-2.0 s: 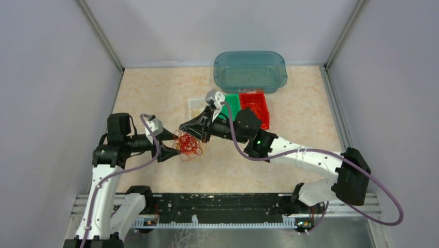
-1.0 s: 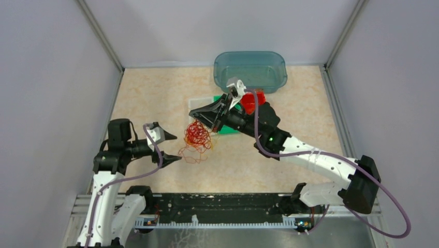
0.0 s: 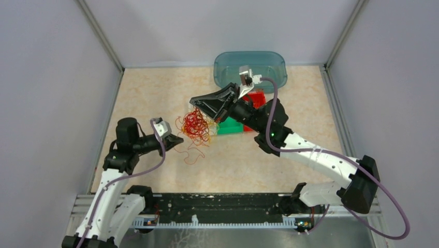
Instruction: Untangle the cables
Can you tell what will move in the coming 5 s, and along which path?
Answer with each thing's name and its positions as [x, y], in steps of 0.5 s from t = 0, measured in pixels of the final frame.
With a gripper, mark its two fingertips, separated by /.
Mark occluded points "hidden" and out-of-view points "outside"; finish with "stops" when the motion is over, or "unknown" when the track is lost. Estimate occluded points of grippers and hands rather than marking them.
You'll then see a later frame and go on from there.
red cable: [195, 125] [210, 143] [225, 161] [224, 162] [224, 164] stops
orange cable: [192, 140] [178, 126] [165, 111] [151, 97] [136, 83] [126, 68] [108, 63] [63, 44] [80, 57] [122, 82] [160, 104]
orange cable: [196, 127] [210, 144] [225, 161] [225, 163] [224, 164] stops
yellow cable: [202, 129] [215, 145] [227, 162] [227, 163] stops
yellow cable: [206, 131] [218, 147] [231, 163] stops
robot's left gripper: [184, 140]/[184, 140] [153, 108]/[153, 108] [130, 61]/[130, 61] [127, 47]/[127, 47] [110, 31]/[110, 31] outside outside outside [132, 43]/[132, 43] [140, 58]/[140, 58] [160, 73]/[160, 73]
robot's right gripper: [191, 98]/[191, 98] [216, 118]/[216, 118] [222, 146]/[222, 145] [198, 135]/[209, 123] [185, 142]/[192, 134] [192, 150]/[197, 145] [199, 155]/[203, 153] [203, 156]/[208, 152] [187, 133]/[199, 117] [185, 121]/[186, 118] [185, 116]/[185, 116]

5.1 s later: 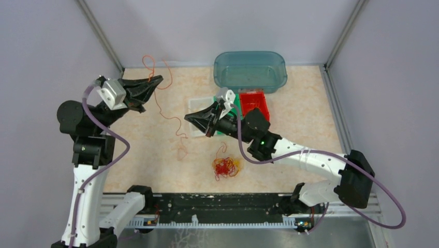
orange cable: [165, 105] [177, 113] [177, 109] [182, 111] [189, 115] [212, 96] [246, 75] [253, 89] [253, 101] [255, 102] [256, 105]
robot's left gripper: [162, 76]/[162, 76] [173, 92]/[173, 92] [173, 88]/[173, 88] [172, 90]/[172, 90] [178, 101]/[182, 108] [177, 99]/[185, 117] [170, 93]/[181, 111] [169, 95]/[180, 114] stops
robot's right gripper: [185, 116]/[185, 116] [185, 112]/[186, 112] [178, 131]/[187, 114] [183, 123]/[183, 123] [189, 93]/[190, 92] [205, 74]/[205, 74] [260, 43]/[260, 43] [261, 57]/[261, 57] [265, 61]/[265, 61] [275, 58]/[275, 58] [269, 65]/[269, 65]

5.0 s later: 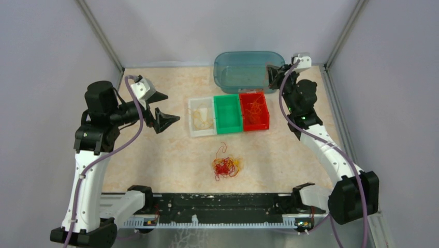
robot's right gripper: [269, 65]/[269, 65] [257, 78]/[258, 78] [254, 97]/[254, 97] [250, 111]/[250, 111] [245, 95]/[256, 96] [252, 102]/[272, 103] [234, 129]/[247, 125] [223, 152]/[232, 147] [221, 154]/[225, 152] [212, 146]/[218, 143] [212, 154]/[219, 151]

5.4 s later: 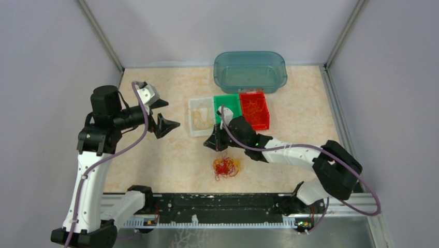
red cable: [224, 166] [224, 167] [224, 168] [224, 168] [224, 168] [224, 168] [223, 169] [219, 169] [187, 163] [192, 163] [185, 157]
orange cable: [225, 166] [225, 166] [225, 166] [225, 166] [225, 166] [222, 164] [209, 156] [202, 147] [177, 136] [181, 129] [189, 109]
yellow cable: [228, 166] [228, 166] [228, 166] [228, 166] [228, 166] [228, 166] [224, 164] [220, 162] [187, 157] stops
yellow cable: [233, 165] [233, 165] [233, 165] [233, 165] [233, 165] [233, 165] [232, 165] [227, 164] [190, 158] [190, 162] [190, 162]
robot's left gripper: [169, 104]/[180, 123] [171, 108]/[181, 128] [171, 108]/[181, 128] [171, 108]/[181, 128] [171, 108]/[180, 128] [170, 108]/[180, 128] [175, 118]/[182, 139] [180, 128]/[184, 149] [186, 128]/[188, 144] [190, 138]/[191, 140] [188, 140]/[190, 144]
robot's right gripper: [204, 144]/[204, 143] [205, 145]/[212, 141] [210, 166]/[217, 161] [209, 161]/[216, 156] [212, 160]/[219, 156] [208, 157]/[209, 156] [192, 140]/[192, 140] [187, 125]/[187, 125] [168, 109]/[168, 109] [172, 89]/[172, 89] [192, 67]/[193, 67]

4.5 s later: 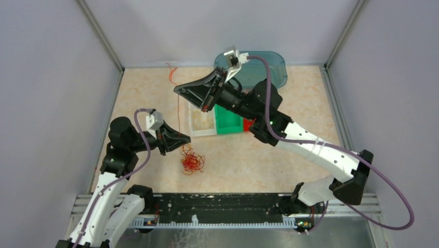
red cable: [192, 163] [185, 156] [185, 155] [183, 153] [187, 150] stops
orange cable: [182, 128] [190, 107] [199, 97] [246, 84] [307, 73] [289, 73] [254, 78] [255, 85] [255, 92] [253, 105] [253, 109]
yellow cable: [190, 158] [188, 155] [189, 155] [186, 153] [190, 149] stops
yellow cable: [190, 162] [190, 162] [194, 162] [183, 160] [177, 159] stops
robot's left gripper: [190, 138]/[191, 140] [188, 140]/[189, 144] [183, 141]/[185, 144] [178, 142]/[181, 149] [175, 151]/[175, 151] [177, 145]/[177, 146] stops
robot's right gripper: [174, 87]/[175, 87] [195, 66]/[195, 65] [212, 55]/[212, 55] [267, 33]/[267, 32] [310, 20]/[311, 20] [288, 35]/[288, 35] [252, 43]/[253, 43] [259, 42]/[260, 42] [255, 49]/[255, 49] [251, 87]/[251, 87] [253, 107]/[253, 107]

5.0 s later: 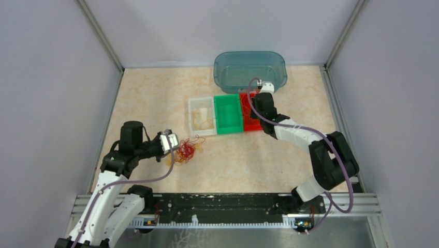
yellow cable: [191, 150] [191, 150] [190, 150] [189, 151] [189, 151] [187, 149] [182, 143] [168, 127] [162, 110] [178, 90] [196, 72]
robot's left gripper: [179, 145]/[179, 147] [178, 142]/[180, 150] [177, 138]/[181, 150] [162, 135]/[167, 142] [164, 135]/[169, 143] [169, 134]/[173, 143] [173, 131]/[176, 142] [176, 137]/[177, 148] [175, 132]/[178, 148] [169, 132]/[178, 151] [167, 135]/[176, 153]
robot's right gripper: [253, 108]/[253, 108] [250, 106]/[256, 107] [244, 95]/[257, 95] [195, 147]/[201, 141] [196, 151]/[199, 148] [192, 139]/[192, 139] [183, 133]/[183, 132] [164, 103]/[164, 103] [158, 83]/[158, 83] [180, 60]/[180, 60] [192, 50]/[192, 50]

